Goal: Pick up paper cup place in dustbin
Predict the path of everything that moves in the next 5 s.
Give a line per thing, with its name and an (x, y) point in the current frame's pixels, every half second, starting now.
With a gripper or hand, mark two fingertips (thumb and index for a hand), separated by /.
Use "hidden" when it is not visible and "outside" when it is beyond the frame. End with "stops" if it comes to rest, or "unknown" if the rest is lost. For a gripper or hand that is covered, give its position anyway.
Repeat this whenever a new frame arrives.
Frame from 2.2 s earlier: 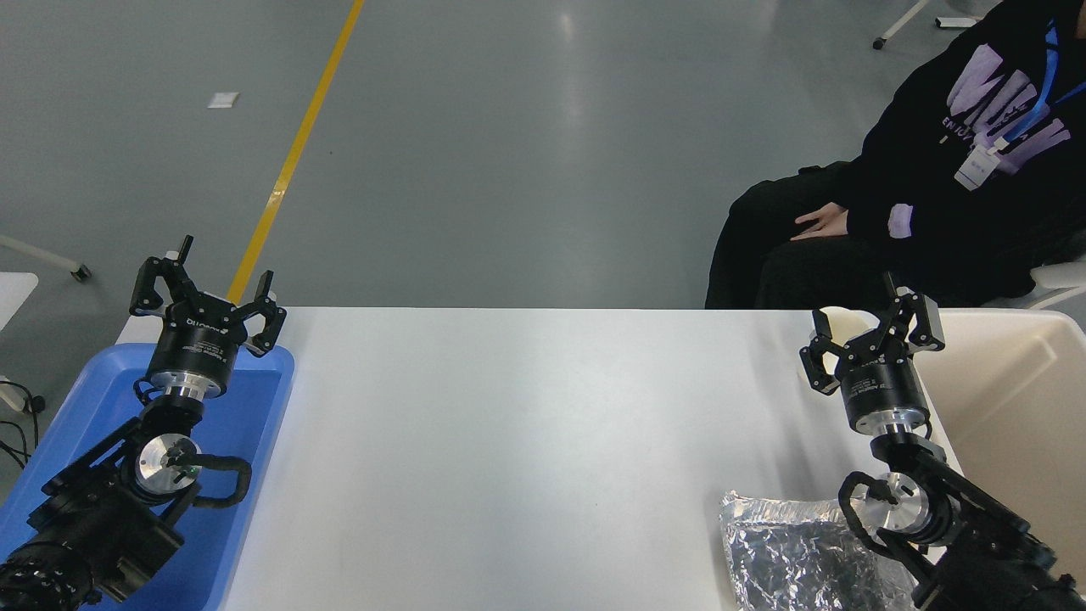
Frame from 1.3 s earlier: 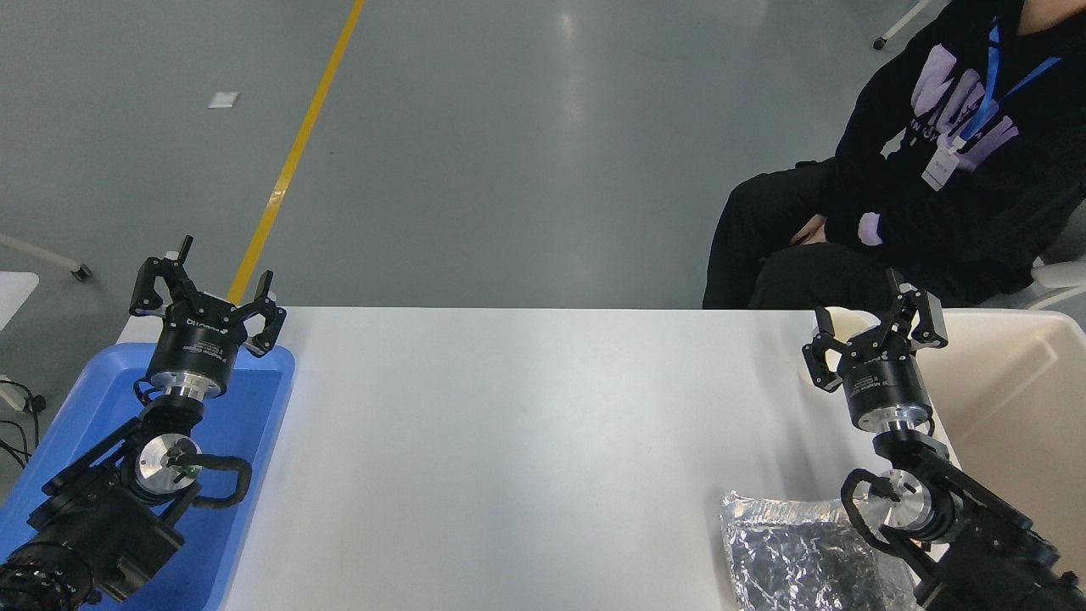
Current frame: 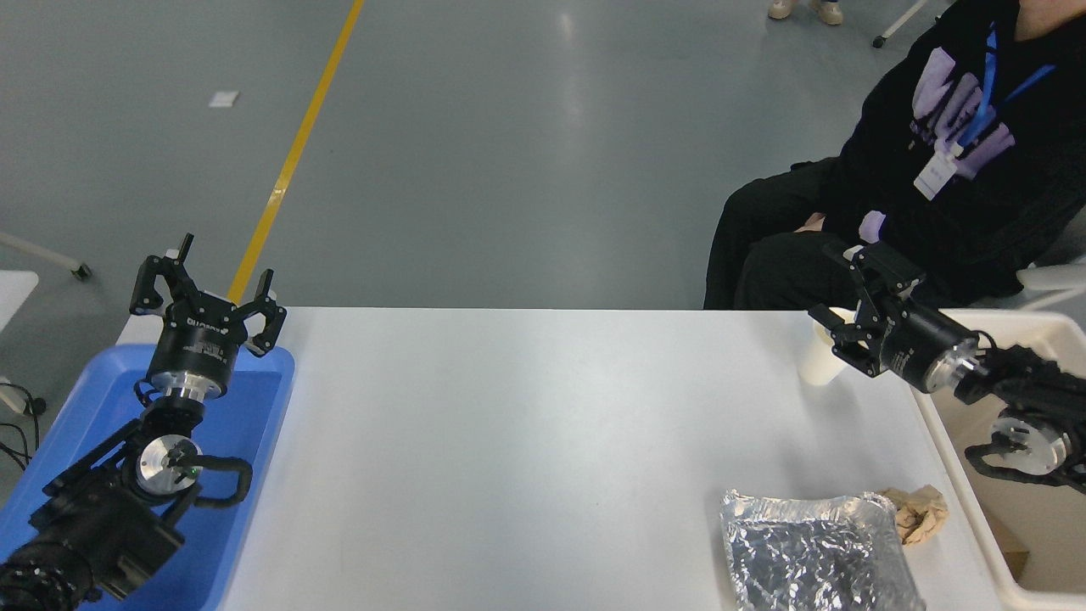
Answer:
person's left hand (as seen in image): (806, 222)/(796, 233) (793, 229)/(787, 243) (791, 226)/(786, 241) outside outside outside outside outside (901, 154)/(882, 160) (941, 154)/(933, 156) (928, 166)/(922, 161)
robot's right gripper: (812, 261)/(811, 318) (811, 301)/(853, 345) (771, 324)/(845, 343) (797, 274)/(889, 260) (784, 227)/(881, 215) (747, 228)/(835, 236) (786, 262)/(867, 272) (796, 292)/(866, 300) (826, 310)/(893, 322) (843, 315)/(909, 338) (837, 324)/(899, 352)

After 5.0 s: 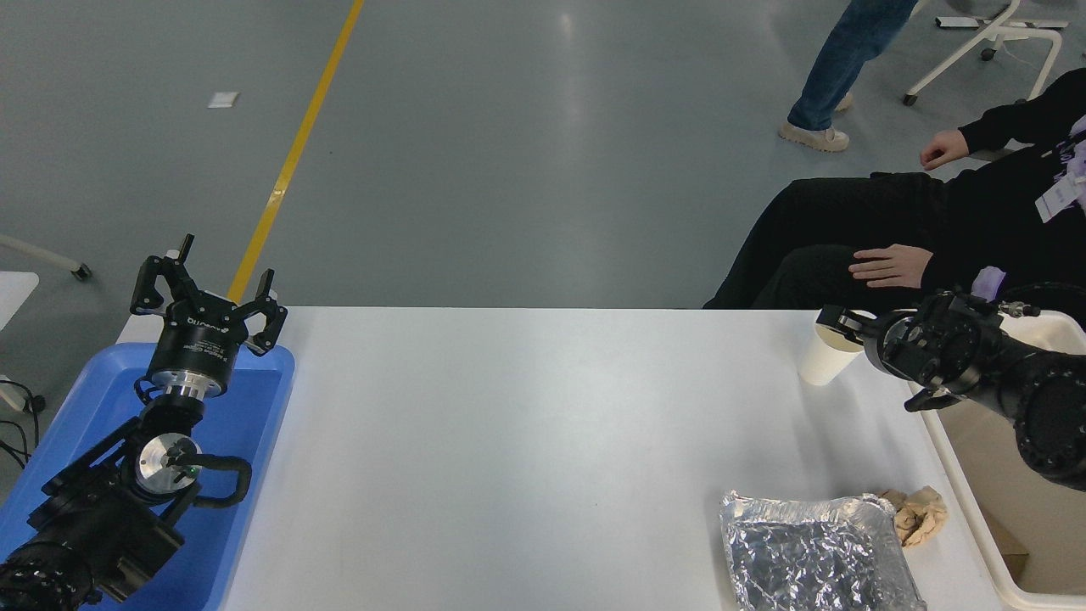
white paper cup: (833, 345) (833, 345) (833, 344) (828, 338) (837, 327) (840, 293) (842, 261) (931, 259) (1039, 321) (1076, 379) (1077, 415)
person's left hand (as seen in image): (928, 166)/(921, 161) (882, 211)/(852, 194) (882, 231)/(847, 215) (871, 246)/(850, 250) (871, 246)/(853, 249) (871, 246)/(853, 234) outside (876, 248)/(860, 255) (871, 250)/(854, 260) stops
person's right hand (as seen in image): (855, 255)/(850, 266) (857, 247)/(858, 256) (850, 236)/(853, 243) (862, 254)/(844, 261) (872, 246)/(855, 255) outside outside (881, 249)/(860, 256) (875, 255)/(854, 265) stops
robot's right gripper: (837, 324)/(899, 352) (844, 325)/(891, 349) (856, 351)/(856, 351) (856, 348)/(856, 348) (872, 338)/(872, 338) (881, 301)/(881, 301) (887, 254)/(887, 254) (990, 252)/(990, 252) outside outside outside

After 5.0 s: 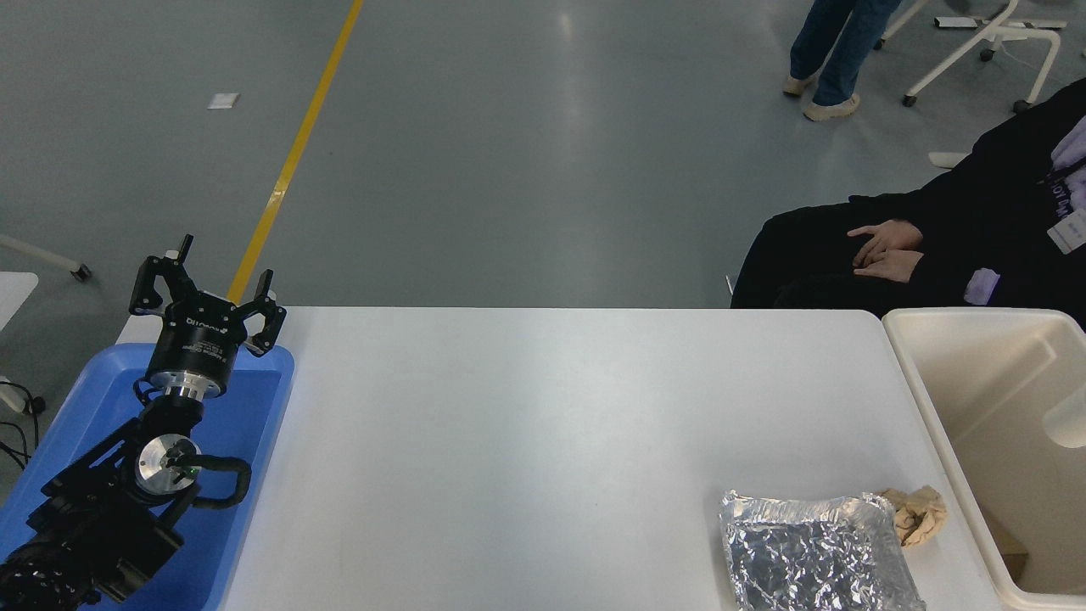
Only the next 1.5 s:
white paper cup: (1078, 414) (1072, 436) hidden hidden
robot's right gripper: outside outside outside (995, 317)/(1058, 374)

